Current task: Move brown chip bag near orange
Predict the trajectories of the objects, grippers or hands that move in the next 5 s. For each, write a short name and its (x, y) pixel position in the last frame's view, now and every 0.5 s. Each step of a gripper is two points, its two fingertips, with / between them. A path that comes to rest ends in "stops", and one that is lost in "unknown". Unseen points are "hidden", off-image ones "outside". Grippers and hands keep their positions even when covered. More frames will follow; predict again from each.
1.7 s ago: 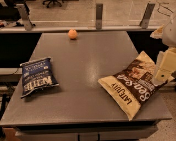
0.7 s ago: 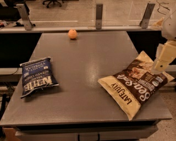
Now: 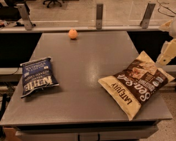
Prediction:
brown chip bag: (136, 83) (136, 83) (136, 83) (136, 83) (136, 84) (136, 84) (136, 84) (135, 77) (131, 71) (125, 63) (117, 51)
robot gripper: (158, 66)/(159, 28) (158, 69)/(160, 36) (159, 72)/(161, 43) (150, 77)/(152, 50) (144, 78)/(145, 57) (139, 75)/(141, 63) (138, 71)/(140, 67) (137, 62)/(139, 58) (133, 57)/(135, 54) (127, 49)/(129, 46) (119, 37)/(120, 34)

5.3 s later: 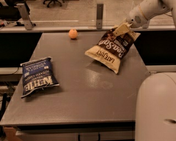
brown chip bag: (113, 47) (110, 35) (108, 30) (106, 29) (105, 27) (103, 31) (101, 34) (102, 34) (103, 35) stops
robot gripper: (114, 34)/(115, 31) (111, 22)/(113, 19) (110, 17)/(112, 14) (110, 16)/(111, 13) (109, 15)/(110, 12) (107, 20)/(109, 17) (106, 24)/(108, 21) (106, 25)/(107, 22) (104, 27)/(105, 22) (106, 25)/(107, 20) (107, 22)/(108, 19)

